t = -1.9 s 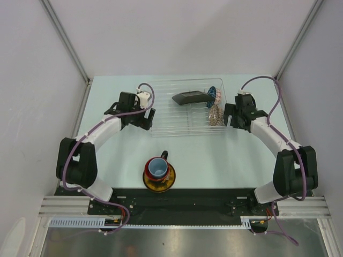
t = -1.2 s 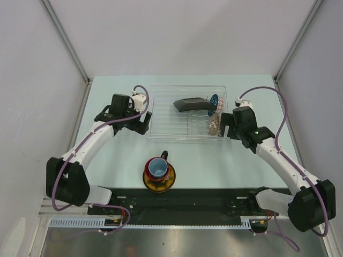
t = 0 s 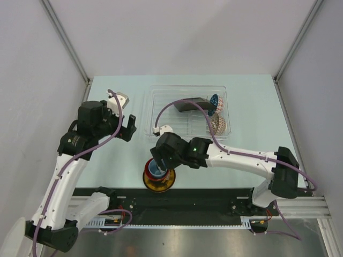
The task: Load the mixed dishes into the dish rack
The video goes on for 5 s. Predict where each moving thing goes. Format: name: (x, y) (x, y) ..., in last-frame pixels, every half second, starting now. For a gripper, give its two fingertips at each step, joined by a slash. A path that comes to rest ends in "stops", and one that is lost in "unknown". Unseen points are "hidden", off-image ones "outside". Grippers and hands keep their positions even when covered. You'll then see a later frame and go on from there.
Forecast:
light blue cup: (158, 168) (158, 168) (157, 168) (155, 169) (155, 169) (155, 167) (157, 138) (171, 116) (162, 112) (151, 109) (153, 103)
robot's left gripper: (117, 118)/(136, 128) (116, 123)/(134, 132) (115, 124)/(134, 133) (115, 124)/(134, 133) (115, 124)/(133, 134) (114, 124)/(133, 134) (111, 111)/(131, 120) (150, 104)/(155, 112) (157, 113)/(156, 117) (155, 114)/(154, 115) (151, 110)/(151, 110)
robot's right gripper: (159, 167)/(172, 159) (159, 169)/(166, 165) (158, 168)/(166, 162) (158, 166)/(166, 161) (161, 166)/(165, 163) (162, 165)/(162, 165) (166, 130)/(166, 129) (176, 117)/(176, 117) (168, 112)/(168, 112) (151, 109)/(151, 109) (159, 109)/(164, 112)

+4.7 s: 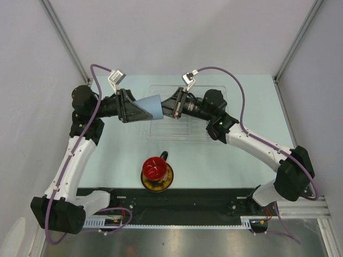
light blue cup: (148, 108) (156, 101) (161, 98) (162, 104) (163, 105) (165, 105) (165, 106) (163, 106) (161, 106) stops
robot's left gripper: (154, 114)/(153, 115) (141, 91)/(148, 93) (149, 101)/(160, 106) (153, 108)/(164, 114) (155, 106)/(165, 112) (155, 108)/(165, 115) (155, 107)/(167, 117) (153, 107)/(165, 117) (150, 102)/(162, 114) (149, 101)/(160, 114) (147, 96)/(158, 109)
robot's right gripper: (151, 109)/(151, 109) (183, 109)/(191, 112) (209, 112)/(219, 114) (210, 120)/(220, 122) (211, 121)/(220, 124) (212, 122)/(220, 125) stops

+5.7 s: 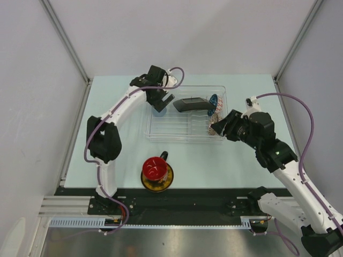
black skull mug with red interior: (155, 169) (155, 169) (155, 169) (155, 169) (155, 169) (153, 170) (154, 166) (176, 104) (169, 85) (155, 89) (147, 92)
robot's left gripper: (147, 96)/(160, 108) (133, 101)/(149, 111) (102, 123)/(120, 128) (103, 124)/(121, 128) (103, 124)/(121, 129) (104, 124)/(121, 128) (104, 123)/(121, 127) (100, 105)/(119, 110) (120, 107)/(133, 116) (140, 113)/(148, 124) (143, 108)/(150, 117)
robot's right gripper: (212, 125)/(219, 127) (176, 156)/(185, 150) (148, 161)/(152, 149) (149, 166)/(151, 157) (152, 162)/(153, 157) (153, 163)/(154, 161) (155, 160)/(155, 158) (177, 99)/(178, 99) (170, 89)/(170, 91) (149, 96)/(149, 97) (142, 99)/(141, 100)

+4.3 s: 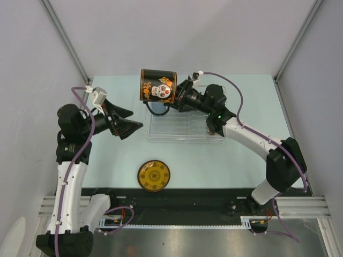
black skull mug with red interior: (158, 88) (150, 91) (144, 93) (141, 92) (141, 89) (142, 88) (143, 90) (142, 91) (139, 88) (142, 91) (152, 98)
robot's left gripper: (133, 112)/(142, 123) (142, 109)/(150, 119) (144, 107)/(150, 115) (148, 114)/(154, 121) (148, 111)/(151, 114) (148, 112)/(149, 113) (147, 115)/(148, 116) (147, 117)/(148, 118) (143, 113)/(144, 115) (141, 111)/(143, 113) (148, 124)/(150, 125)
robot's right gripper: (157, 93)/(157, 94) (145, 98)/(144, 99) (139, 100)/(138, 101) (135, 98)/(134, 99) (135, 95)/(134, 97) (134, 95)/(134, 97) (136, 98)/(136, 99) (145, 94)/(143, 98) (155, 94)/(154, 98) (180, 96)/(182, 99) (202, 97)/(205, 99)

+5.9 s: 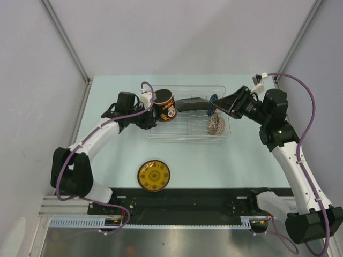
light blue cup: (159, 106) hidden hidden (158, 102) (159, 98) stops
black skull mug with red interior: (164, 105) (165, 109) (167, 111) (165, 112) (164, 114) (164, 115) (162, 120) stops
robot's left gripper: (155, 123)/(157, 124) (155, 125)/(157, 126) (155, 127)/(157, 129) (156, 127)/(158, 128) (155, 125)/(159, 128) (156, 126)/(158, 127) (153, 124)/(161, 130) (154, 104)/(163, 111) (156, 75)/(164, 79) (160, 83)/(167, 87) (160, 84)/(167, 88)
robot's right gripper: (213, 101)/(216, 104) (215, 102)/(217, 104) (216, 102)/(217, 104) (215, 103)/(217, 105) (215, 103)/(217, 105) (216, 102)/(218, 105) (215, 102)/(218, 105) (215, 102)/(218, 106) (211, 109)/(215, 112) (209, 113)/(213, 116) (212, 111)/(216, 114)

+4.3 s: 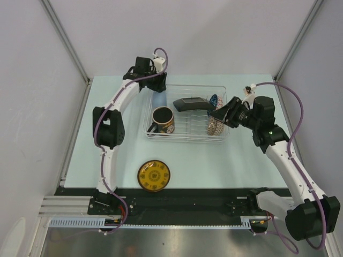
robot's left gripper: (159, 85)/(166, 89) (160, 82)/(167, 86) (160, 86)/(167, 89) (159, 87)/(166, 91) (158, 91)/(165, 94) (157, 96)/(163, 99) (157, 93)/(164, 97) (137, 99)/(145, 105) (123, 153)/(128, 163) (133, 158)/(135, 169) (136, 164)/(134, 176)
robot's right gripper: (210, 114)/(214, 116) (210, 113)/(213, 115) (213, 111)/(216, 114) (212, 113)/(216, 115) (213, 113)/(216, 115) (213, 113)/(217, 115) (213, 112)/(217, 115) (194, 130)/(199, 131) (176, 159)/(182, 159) (170, 165)/(176, 164) (168, 165)/(175, 165)

